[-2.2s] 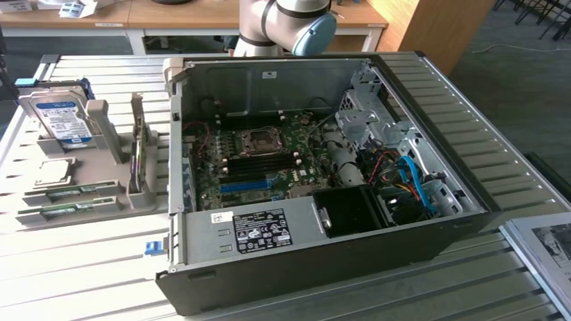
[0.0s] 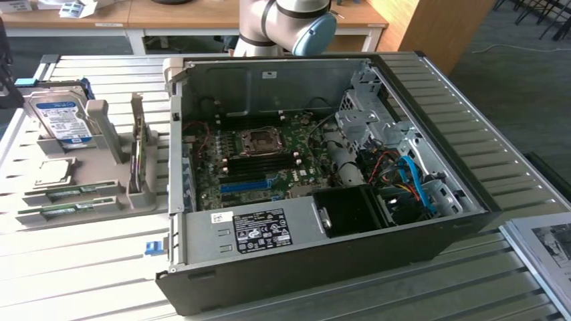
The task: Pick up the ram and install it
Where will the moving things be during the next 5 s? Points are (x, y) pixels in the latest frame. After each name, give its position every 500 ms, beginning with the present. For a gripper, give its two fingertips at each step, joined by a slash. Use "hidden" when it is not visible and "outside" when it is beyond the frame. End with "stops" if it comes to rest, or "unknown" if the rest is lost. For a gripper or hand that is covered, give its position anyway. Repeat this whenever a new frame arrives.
black robot gripper: (12, 107)/(20, 95) (13, 109)/(20, 97) (13, 110)/(20, 98) (13, 110)/(20, 98) (13, 110)/(20, 98) (13, 112)/(20, 100) (12, 113)/(20, 102) (12, 115)/(20, 103) (11, 117)/(19, 105) (11, 119)/(19, 107) (13, 123)/(20, 111)

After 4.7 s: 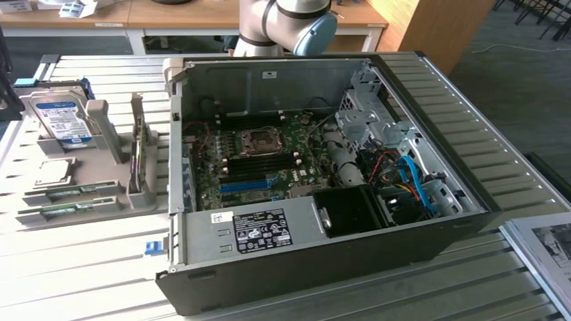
black robot gripper: (11, 119)/(19, 108) (14, 125)/(21, 112) (17, 130)/(24, 117) (21, 136)/(28, 123) (25, 140)/(32, 128) (29, 144)/(35, 132) (32, 148)/(38, 136) (35, 153)/(41, 140) (38, 157)/(44, 144) (41, 161)/(47, 148) (45, 165)/(50, 152)

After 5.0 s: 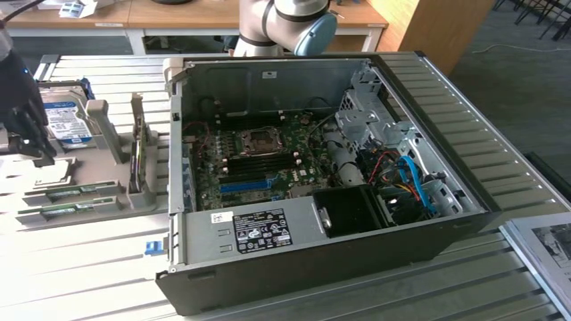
black robot gripper: (45, 165)/(50, 152) (47, 168)/(53, 155) (50, 172)/(56, 158) (51, 173)/(57, 160) (52, 174)/(57, 160) (51, 176)/(57, 163) (50, 179)/(56, 165) (49, 181)/(55, 168) (48, 184)/(54, 170) (48, 186)/(53, 172) (47, 188)/(52, 174)

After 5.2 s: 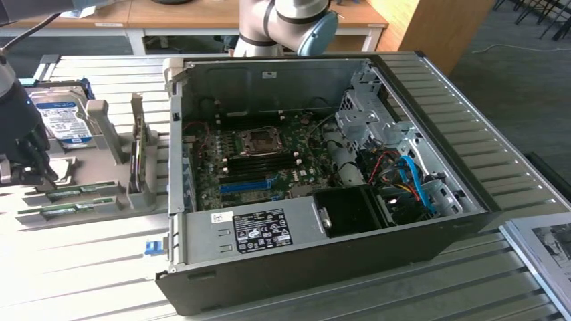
black robot gripper: (46, 189)/(52, 175) (48, 191)/(53, 177) (49, 193)/(55, 179) (51, 195)/(56, 181) (52, 197)/(57, 182) (52, 197)/(57, 183) (52, 198)/(57, 184) (52, 199)/(57, 184) (52, 199)/(57, 185) (54, 201)/(59, 187) (56, 203)/(60, 188)

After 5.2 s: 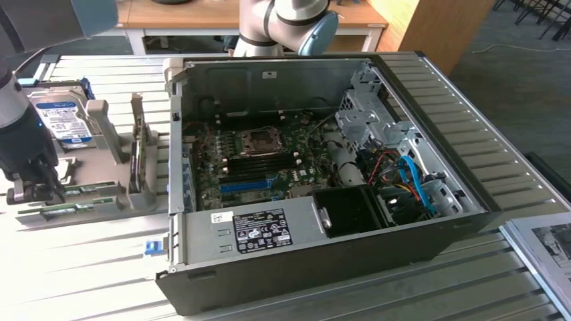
black robot gripper: (56, 203)/(61, 189) (57, 205)/(62, 191) (59, 206)/(63, 192) (60, 208)/(64, 193) (62, 208)/(66, 194) (64, 208)/(68, 194) (65, 208)/(70, 194) (67, 209)/(72, 194) (71, 207)/(75, 193) (75, 207)/(79, 193) (77, 207)/(80, 193)

